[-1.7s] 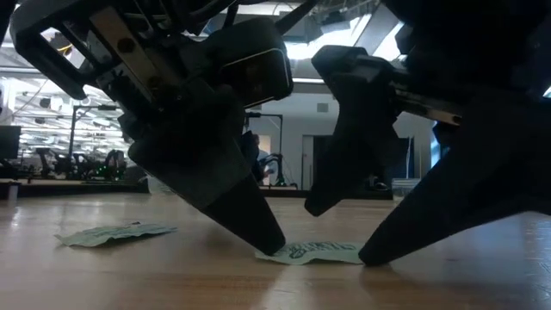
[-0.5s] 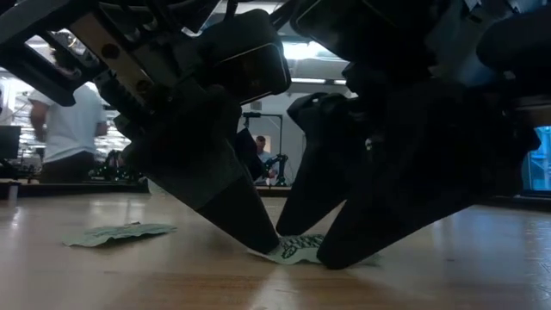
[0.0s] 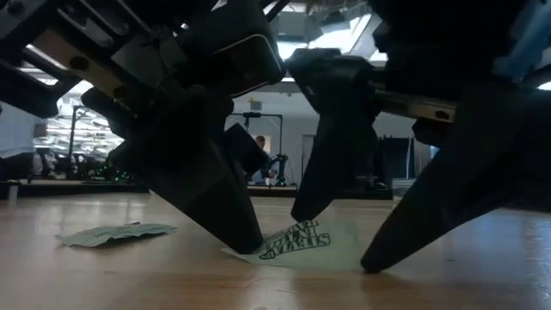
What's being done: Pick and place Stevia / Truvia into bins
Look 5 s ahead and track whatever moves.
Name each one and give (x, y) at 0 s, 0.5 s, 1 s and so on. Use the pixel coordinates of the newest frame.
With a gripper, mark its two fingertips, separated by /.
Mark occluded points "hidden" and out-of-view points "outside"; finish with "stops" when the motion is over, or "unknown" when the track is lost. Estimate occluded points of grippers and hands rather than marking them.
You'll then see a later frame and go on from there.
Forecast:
green sweetener packet: (297, 245) (293, 245) (294, 245) (298, 247) (302, 249) (299, 242) (295, 233) (290, 224) (283, 223) (275, 225) (269, 226)
robot's left gripper: (231, 281)/(231, 281) (229, 282)/(229, 282) (233, 281)/(233, 281) (244, 276)/(244, 276) (231, 281)/(231, 281) (249, 272)/(249, 272) (254, 269)/(254, 269) (259, 264)/(259, 264) (226, 283)/(226, 283) (221, 285)/(221, 285) (211, 287)/(211, 288)
robot's right gripper: (392, 286)/(316, 234) (369, 275)/(305, 223) (321, 246)/(278, 197) (322, 244)/(277, 196) (394, 275)/(331, 225) (372, 270)/(311, 218) (335, 262)/(274, 203) (318, 258)/(275, 209) (308, 246)/(284, 217) (308, 246)/(285, 218) (312, 251)/(285, 222)

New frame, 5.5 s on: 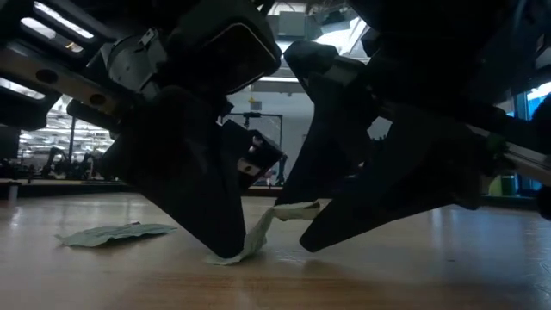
green sweetener packet: (262, 228) (263, 227) (265, 227) hidden hidden hidden hidden (234, 9) (237, 12) (240, 12) (242, 12)
robot's left gripper: (209, 287)/(208, 287) (202, 289)/(201, 289) (219, 273)/(212, 273) (224, 155)/(211, 151) (223, 23)/(214, 20) (220, 23)/(216, 24) (231, 42)/(231, 41) (238, 42)/(237, 40) (236, 45)/(234, 42) (241, 35)/(241, 34) (239, 27)/(239, 27)
robot's right gripper: (309, 248)/(283, 219) (306, 239)/(287, 218) (298, 229)/(296, 226) (307, 198)/(304, 196) (255, 15)/(254, 16) outside outside/(251, 0) (251, 5)/(251, 5) (252, 10)/(252, 11) stops

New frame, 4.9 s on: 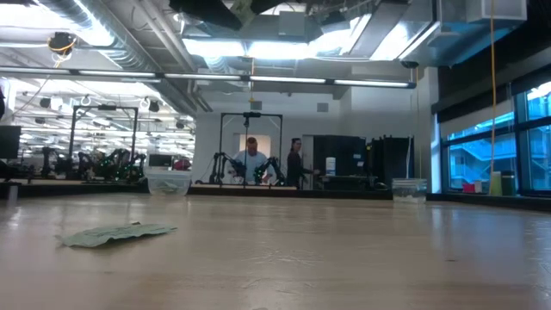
green sweetener packet: (242, 12) (231, 40) (199, 100) (180, 149) (174, 174) (171, 181) stops
robot's left gripper: (239, 28)/(239, 28) (237, 37)/(237, 37) (183, 111)/(183, 111) (164, 165)/(164, 165) (172, 168)/(173, 169) (179, 153)/(184, 156) (213, 83)/(214, 82) outside outside (105, 3)/outside (106, 2)/outside
robot's right gripper: (254, 12)/(254, 13) (282, 32)/(284, 36) (290, 44)/(292, 48) (273, 42)/(276, 47) (273, 42)/(275, 47) (273, 42)/(275, 47) (260, 27)/(260, 40) (245, 29)/(242, 50) (205, 56)/(205, 58) (167, 65)/(167, 66) (172, 150)/(172, 150)

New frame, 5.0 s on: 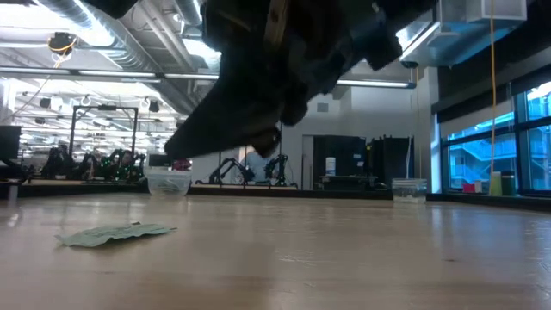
green sweetener packet: (114, 234) (114, 234) (140, 229) (152, 225) (156, 223) (157, 222) (158, 221) (160, 220) (160, 220) (160, 222) (158, 206)
robot's left gripper: (106, 2)/outside (111, 4)/outside (113, 49)/(94, 41) (112, 156)/(94, 163) (123, 201)/(93, 219) (141, 213)/(104, 240) (153, 209)/(119, 236) (163, 200)/(134, 227) (155, 205)/(132, 227) (140, 221)/(132, 228) (134, 226)/(134, 226)
robot's right gripper: (172, 150)/(172, 150) (141, 192)/(141, 192) (159, 240)/(159, 240) (179, 237)/(179, 237) (178, 236)/(178, 236) (174, 233)/(174, 233) (174, 232)/(174, 232) (173, 232)/(173, 232) (174, 232)/(174, 232) (174, 232)/(174, 232) (156, 218)/(160, 224)

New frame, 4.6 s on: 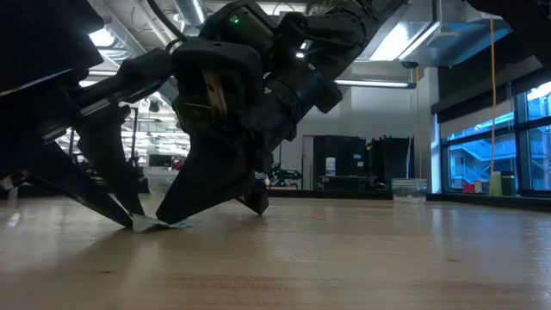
green sweetener packet: (160, 222) (158, 202) (165, 150) (187, 85) (176, 110) (172, 154) (170, 177) stops
robot's left gripper: (138, 222)/(132, 227) (134, 226)/(134, 226) (143, 143)/(143, 143) (191, 60)/(191, 60) (174, 101)/(174, 101) (171, 147)/(171, 147) (171, 157)/(173, 158) (173, 139)/(178, 140) (181, 51)/(184, 48) (154, 7)/outside (147, 29)/(147, 22)
robot's right gripper: (174, 232)/(174, 232) (160, 212)/(166, 223) (254, 71)/(256, 89) outside/(319, 14) (312, 7)/(312, 27) (308, 18)/(309, 35) (310, 19)/(311, 36) (313, 13)/(314, 30) outside outside outside

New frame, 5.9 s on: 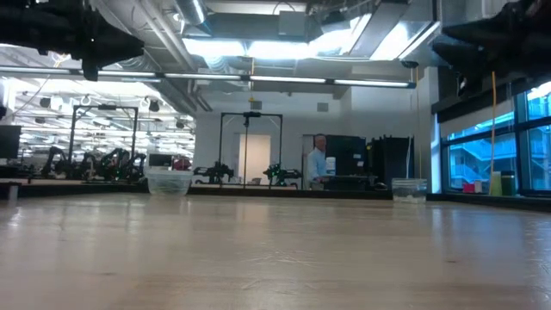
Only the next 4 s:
robot's left gripper: (145, 53)/(145, 47) (150, 83)/(152, 78) (142, 108)/(144, 105) stops
robot's right gripper: (443, 28)/(432, 43) (438, 41)/(429, 55) (438, 70)/(429, 83) stops

